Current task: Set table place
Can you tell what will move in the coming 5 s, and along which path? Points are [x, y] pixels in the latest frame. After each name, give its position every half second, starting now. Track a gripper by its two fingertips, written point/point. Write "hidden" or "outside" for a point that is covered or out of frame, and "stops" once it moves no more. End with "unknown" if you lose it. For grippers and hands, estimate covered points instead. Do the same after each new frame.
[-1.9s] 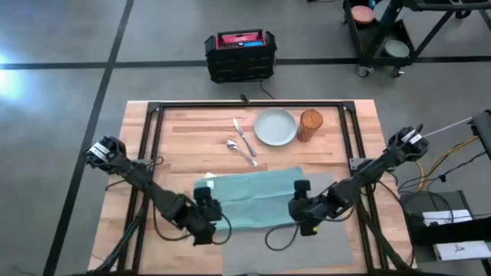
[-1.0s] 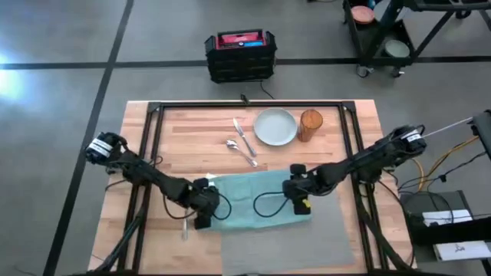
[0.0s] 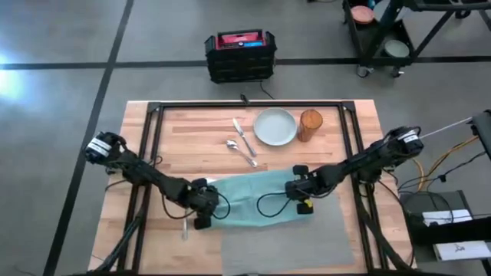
teal cloth napkin: [255, 199] [256, 198] [256, 197] [257, 195] [259, 195] [266, 199] [270, 208] [272, 217] [269, 217] [265, 219] [265, 219]
left gripper: [206, 189]/[203, 190] [206, 186]/[203, 188] [205, 184]/[203, 185] [202, 183]/[200, 184] [201, 184]/[199, 185] [212, 194]/[209, 196] [217, 211]/[215, 213] [219, 227]/[217, 228] [221, 223]/[218, 225] [215, 222]/[211, 226] [215, 214]/[211, 224]
right gripper: [299, 180]/[302, 180] [302, 179]/[305, 179] [305, 178]/[308, 178] [309, 176]/[312, 176] [313, 177]/[316, 177] [318, 185]/[321, 185] [321, 200]/[324, 200] [320, 215]/[323, 215] [309, 214]/[313, 214] [298, 209]/[301, 211] [296, 209]/[301, 214]

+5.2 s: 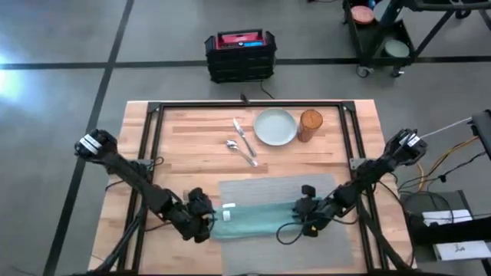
left gripper: [215, 212]/[211, 223] [215, 213]/[212, 224] [220, 212]/[221, 221] [240, 212]/[241, 220] [243, 214]/[244, 222] [249, 213]/[249, 222] [252, 215]/[252, 222] stops
right gripper: [295, 209]/[301, 215] [295, 207]/[301, 215] [306, 202]/[309, 212] [321, 200]/[321, 213] [316, 205]/[318, 218] [315, 205]/[317, 218] [315, 205]/[317, 218] [315, 208]/[317, 215] [314, 207]/[315, 210] [307, 202]/[308, 205] [287, 200]/[287, 203]

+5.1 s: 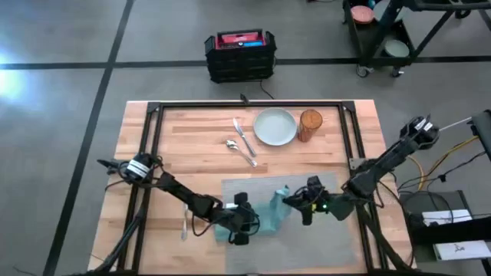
teal cloth napkin: [256, 215] [250, 217] [244, 219] [241, 221] [241, 222] stops
left gripper: [253, 216]/[253, 222] [235, 220]/[236, 228] [220, 223]/[221, 232] [217, 224]/[218, 233] [215, 225]/[215, 234] [213, 226]/[212, 236] [214, 224]/[212, 234] [216, 220]/[213, 230] [218, 217]/[215, 227] [216, 210]/[214, 219] [223, 204]/[223, 214]
right gripper: [282, 199]/[283, 202] [266, 203]/[266, 206] [248, 208]/[248, 211] [229, 216]/[229, 219] [229, 221]/[229, 224] [229, 226]/[229, 229] [231, 224]/[232, 228] [236, 218]/[237, 225] [241, 212]/[242, 221] [242, 209]/[243, 218] [258, 212]/[261, 220]

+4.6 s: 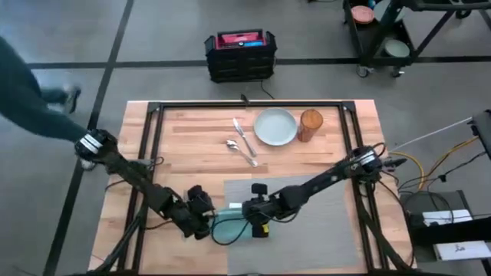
teal cloth napkin: [243, 225] [243, 225] [243, 225] [243, 229] [243, 230] [246, 230] [238, 226] [228, 219] [228, 219] stops
left gripper: [215, 209]/[214, 218] [226, 202]/[226, 213] [221, 208]/[216, 216] [219, 214]/[215, 217] [227, 213]/[224, 215] [233, 215]/[230, 217] [227, 212]/[224, 214] [219, 205]/[216, 208] [219, 205]/[216, 208] [217, 205]/[212, 209] [215, 205]/[209, 210]
right gripper: [242, 209]/[243, 218] [262, 212]/[265, 221] [265, 217]/[269, 222] [265, 217]/[269, 222] [266, 218]/[269, 223] [270, 219]/[273, 225] [274, 215]/[277, 221] [279, 207]/[282, 214] stops

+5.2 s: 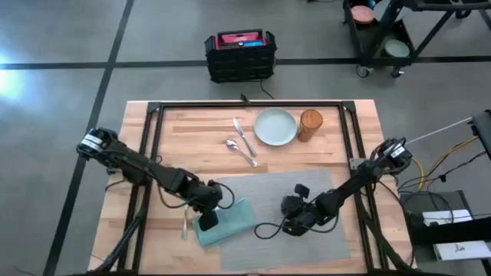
left gripper: [214, 205]/[207, 210] [220, 209]/[211, 213] [224, 215]/[214, 219] [218, 233]/[208, 238] [217, 234]/[210, 238] [216, 237]/[213, 240] [218, 240]/[215, 242] [218, 240]/[215, 242] [220, 241]/[217, 243] [223, 242]/[220, 245] [224, 242]/[220, 245]
right gripper: [282, 206]/[285, 212] [281, 207]/[284, 213] [279, 207]/[282, 213] [279, 207]/[282, 213] [279, 207]/[282, 213] [278, 208]/[282, 214] [275, 214]/[279, 220] [254, 233]/[258, 238] [240, 242]/[244, 246] stops

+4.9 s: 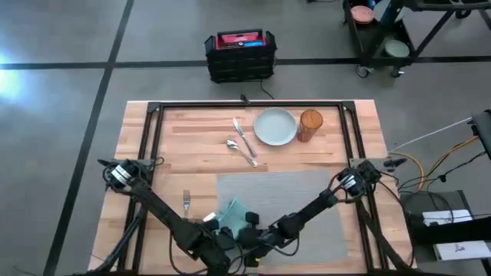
left gripper: [224, 243]/[221, 245] [223, 235]/[217, 242] [218, 225]/[212, 234] [213, 220]/[208, 230] [209, 216]/[205, 226] [223, 202]/[221, 215] [239, 197]/[230, 203] [243, 203]/[234, 202] [240, 206]/[234, 203] [238, 206]/[235, 204] [240, 201]/[237, 199]
right gripper: [239, 240]/[242, 244] [239, 240]/[242, 244] [239, 240]/[242, 244] [239, 240]/[242, 244] [240, 240]/[243, 245] [269, 231]/[274, 236] [286, 220]/[290, 225] stops

